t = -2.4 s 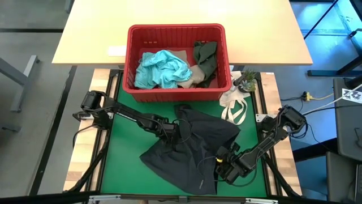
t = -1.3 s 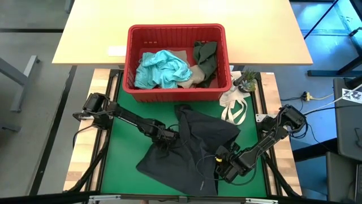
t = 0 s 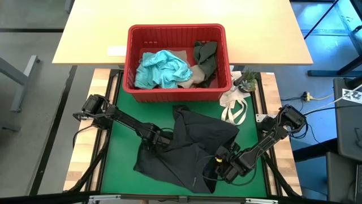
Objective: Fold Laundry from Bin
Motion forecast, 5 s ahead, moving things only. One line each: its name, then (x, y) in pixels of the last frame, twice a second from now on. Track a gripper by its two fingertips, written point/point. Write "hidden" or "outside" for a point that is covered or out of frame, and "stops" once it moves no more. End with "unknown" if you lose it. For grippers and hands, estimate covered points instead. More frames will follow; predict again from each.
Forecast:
robot's right gripper: (219, 162)/(223, 156) (214, 166)/(217, 159) (207, 168)/(208, 160) (207, 167)/(207, 161) (214, 168)/(214, 167) (222, 160)/(222, 160) (225, 160)/(225, 160) (228, 164)/(228, 157) (235, 181)/(236, 174) (218, 182)/(220, 175) (213, 183)/(217, 177)

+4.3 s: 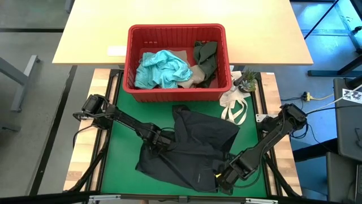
dark gray shorts: (189, 148) (189, 148) (189, 148) (190, 147) (190, 146) (191, 147) (192, 150) (194, 153) (196, 155) stops
robot's left gripper: (150, 141)/(151, 145) (150, 141)/(151, 145) (150, 141)/(151, 145) (150, 141)/(151, 145) (149, 139)/(151, 146) (148, 136)/(150, 143) (147, 144)/(148, 152) (155, 147)/(155, 155) (163, 143)/(164, 151) (170, 130)/(171, 138) (174, 118)/(175, 126)
robot's right gripper: (222, 183)/(223, 176) (213, 183)/(217, 178) (212, 178)/(214, 175) (221, 172)/(221, 172) (221, 173)/(221, 173) (223, 173)/(224, 173) (233, 175)/(234, 175) (236, 179)/(237, 179) (235, 183)/(239, 178) (234, 171)/(238, 165) (231, 145)/(236, 140)

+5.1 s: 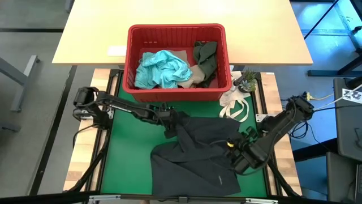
robot's left gripper: (174, 117)/(177, 124) (173, 116)/(177, 122) (174, 122)/(175, 123) (178, 123)/(178, 123) (192, 130)/(192, 130) (192, 146)/(192, 146) (189, 156)/(189, 156) (187, 160)/(187, 160) (184, 164)/(184, 164) stops
robot's right gripper: (231, 143)/(235, 138) (228, 137)/(232, 132) (228, 137)/(232, 132) (227, 136)/(232, 131) (226, 133)/(230, 128) (213, 134)/(216, 128) (198, 134)/(199, 127) (191, 143)/(189, 137) (188, 141)/(185, 135) (188, 146)/(185, 141) (190, 149)/(187, 145)

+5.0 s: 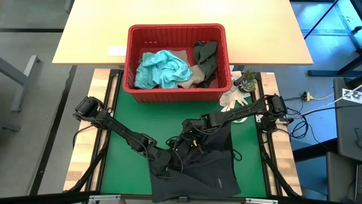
robot's left gripper: (182, 165)/(182, 165) (182, 164)/(182, 165) (182, 164)/(181, 166) (182, 164)/(181, 166) (182, 164)/(182, 166) (182, 164)/(181, 166) (182, 163)/(182, 165) (186, 155)/(185, 162) (182, 146)/(181, 154) (171, 130)/(171, 136) (172, 125)/(172, 131)
robot's right gripper: (190, 149)/(187, 145) (188, 145)/(188, 145) (187, 143)/(185, 139) (183, 148)/(179, 141) (189, 150)/(184, 143) (193, 148)/(189, 143) (192, 143)/(192, 143) (189, 137)/(189, 137) (196, 129)/(196, 129) (197, 123)/(197, 123) (197, 123)/(197, 123)

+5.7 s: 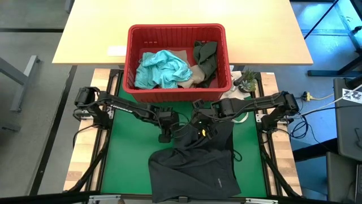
robot's left gripper: (175, 126)/(174, 131) (174, 132)/(173, 136) (174, 134)/(173, 134) (161, 131)/(161, 131) (156, 132)/(156, 132) (159, 137)/(159, 137) (158, 137)/(158, 138) (155, 134)/(155, 134) (156, 133)/(156, 135) (159, 125)/(160, 130) (163, 127)/(163, 131)
robot's right gripper: (197, 123)/(197, 123) (197, 122)/(197, 122) (197, 122)/(197, 122) (191, 107)/(191, 107) (184, 100)/(184, 100) (178, 99)/(178, 99) (178, 99)/(178, 99) (177, 99)/(177, 99) (177, 101)/(177, 97) (186, 101)/(184, 95) (209, 116)/(207, 109)

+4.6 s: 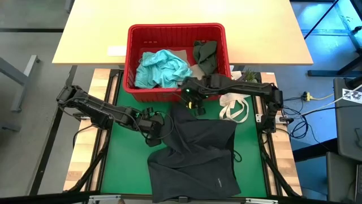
robot's left gripper: (161, 125)/(162, 130) (163, 129)/(163, 132) (165, 133)/(165, 136) (166, 133)/(166, 136) (166, 133)/(166, 136) (167, 133)/(167, 135) (167, 136)/(167, 138) (164, 138)/(164, 141) stops
robot's right gripper: (191, 104)/(189, 97) (212, 119)/(211, 112) (231, 128)/(232, 122) (233, 134)/(238, 130) (228, 133)/(233, 130) (219, 132)/(224, 129) (222, 128)/(222, 128) (224, 128)/(224, 128) (233, 119)/(233, 119) (239, 116)/(239, 115) (237, 118)/(241, 116)

